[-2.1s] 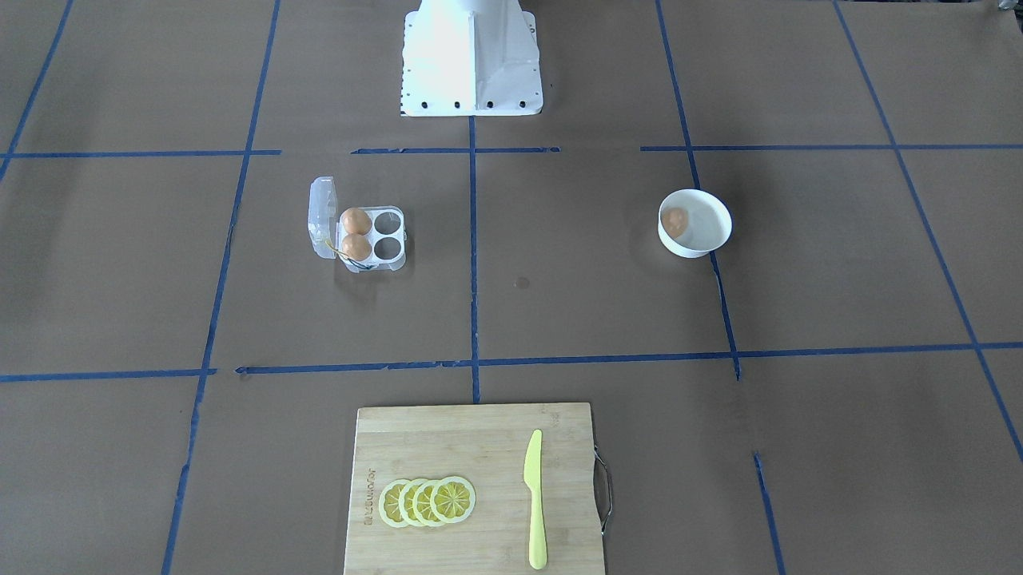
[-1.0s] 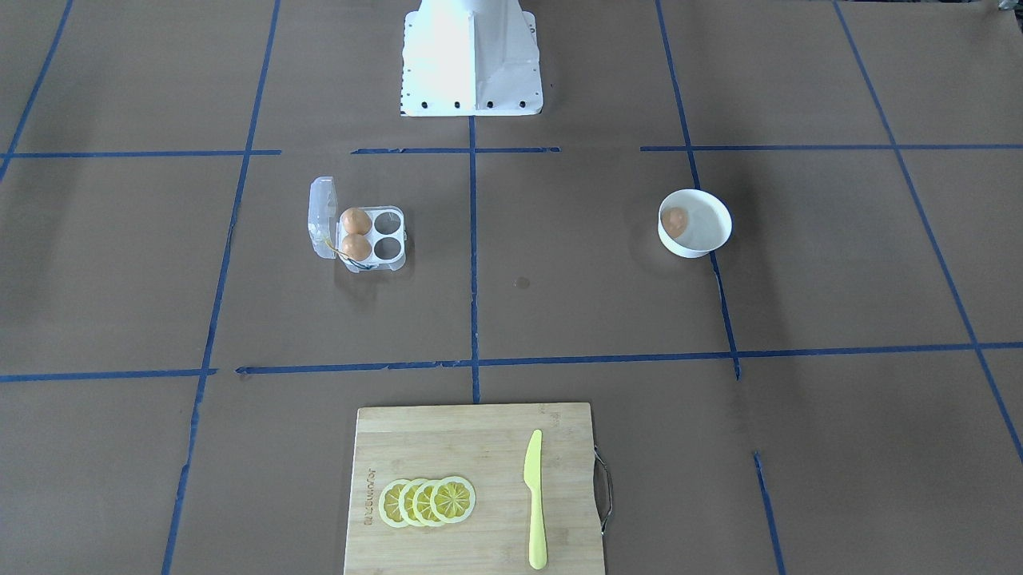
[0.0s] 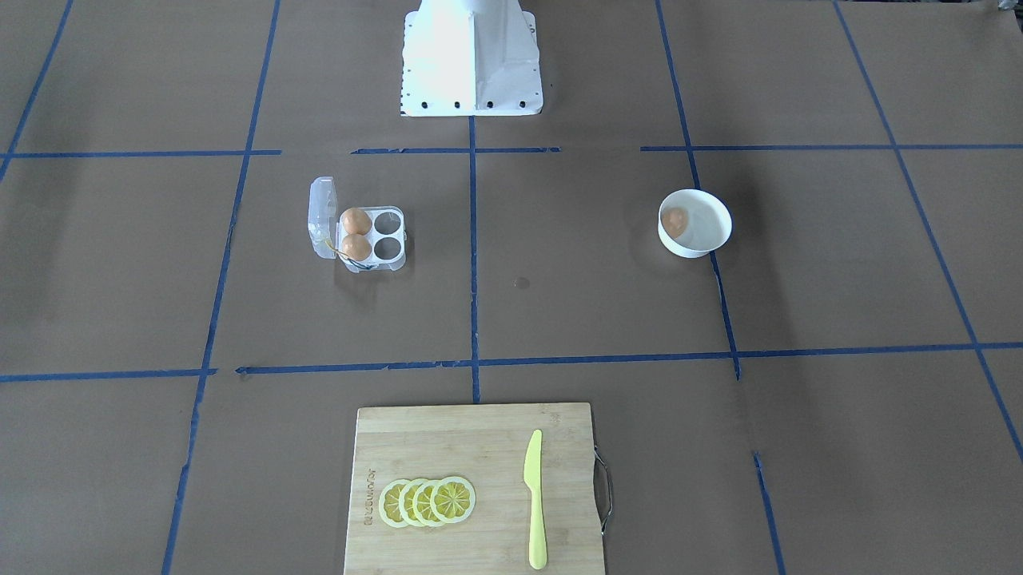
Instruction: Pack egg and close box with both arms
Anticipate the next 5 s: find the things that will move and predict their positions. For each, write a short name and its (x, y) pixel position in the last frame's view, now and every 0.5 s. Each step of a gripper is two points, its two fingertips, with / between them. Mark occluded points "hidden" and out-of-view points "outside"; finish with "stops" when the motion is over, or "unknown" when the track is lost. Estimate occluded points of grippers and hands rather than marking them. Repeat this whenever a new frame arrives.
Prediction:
robot's left gripper: outside outside (973, 281)/(909, 241) (817, 263)/(763, 228) (748, 243)/(710, 217) (718, 236)/(684, 211) (705, 232)/(672, 208) (698, 238)/(668, 215) (695, 242)/(665, 220) stops

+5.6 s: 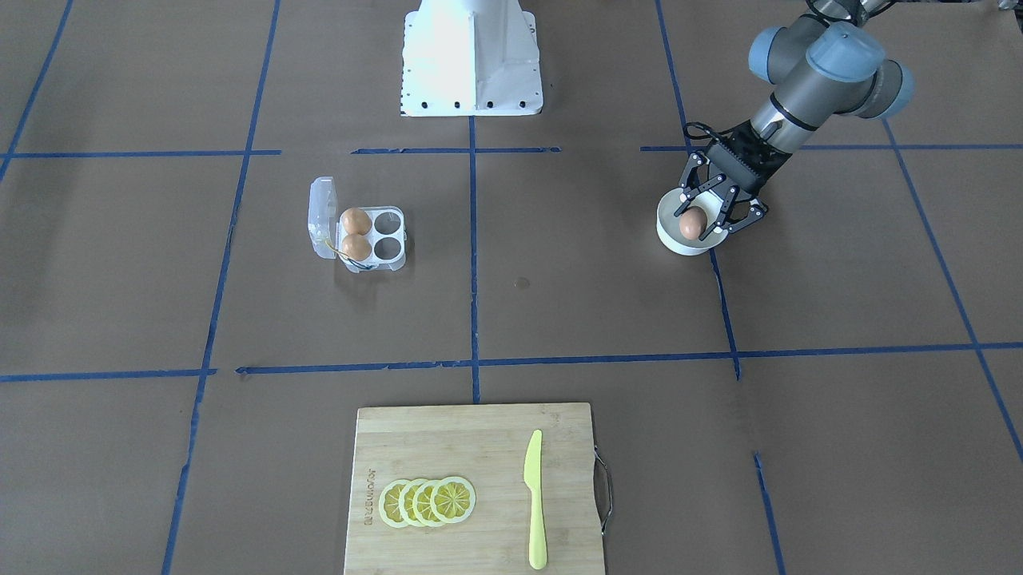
brown egg: (692, 224) (629, 218) (565, 212) (487, 209) (415, 209) (382, 212) (378, 219) (378, 228) (384, 243) stops
robot's left gripper: (699, 237)/(677, 216) (672, 232)/(652, 208) (579, 232)/(562, 203) (488, 224)/(474, 196) (410, 226)/(400, 201) (384, 226)/(373, 203) (383, 224)/(373, 201) (387, 227)/(373, 195) (387, 227)/(372, 193) (393, 230)/(367, 183) (463, 260)/(430, 213)

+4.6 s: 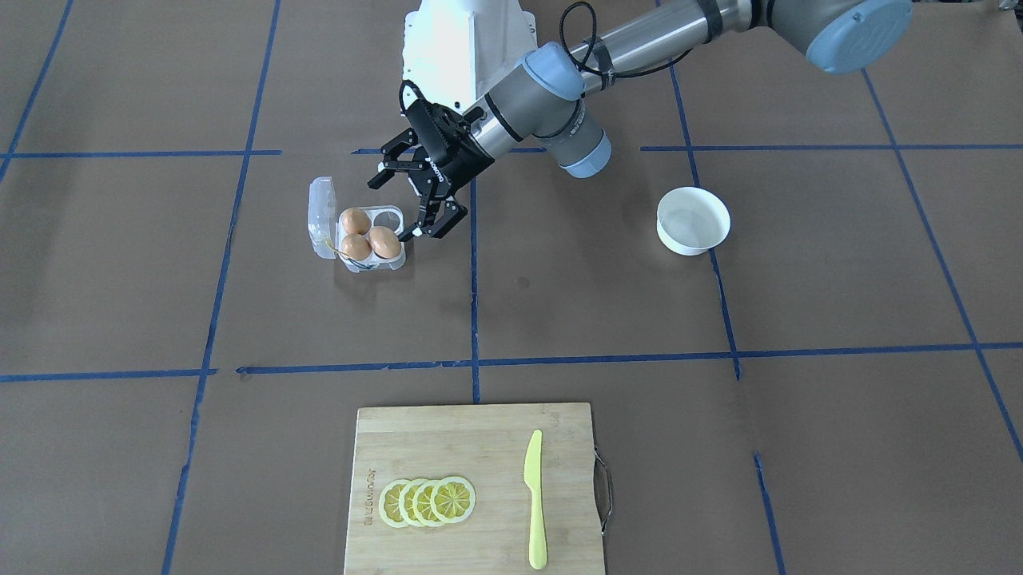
robot's left gripper: (400, 237)/(373, 189) (498, 267)/(461, 221) (701, 308)/(638, 272) (954, 334)/(870, 305) outside outside outside stops
robot's right gripper: outside outside outside outside outside outside outside (40, 237)/(14, 242) (177, 226)/(162, 229) (309, 231)/(304, 232) (354, 228)/(348, 230)

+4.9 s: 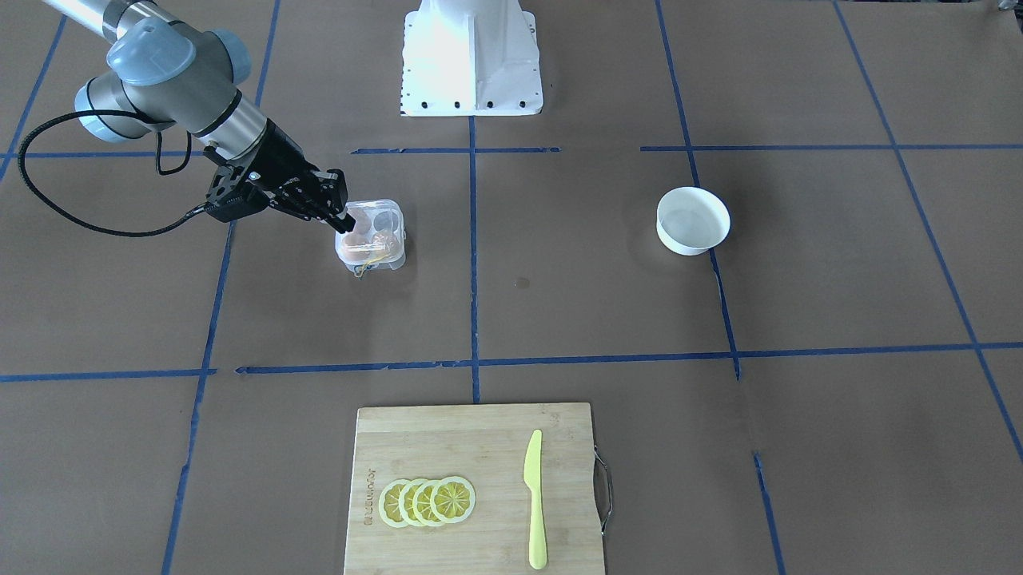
robot's right gripper: (354, 228)/(348, 229) (318, 248)/(311, 249) (193, 277)/(184, 278) outside outside outside outside outside outside outside outside

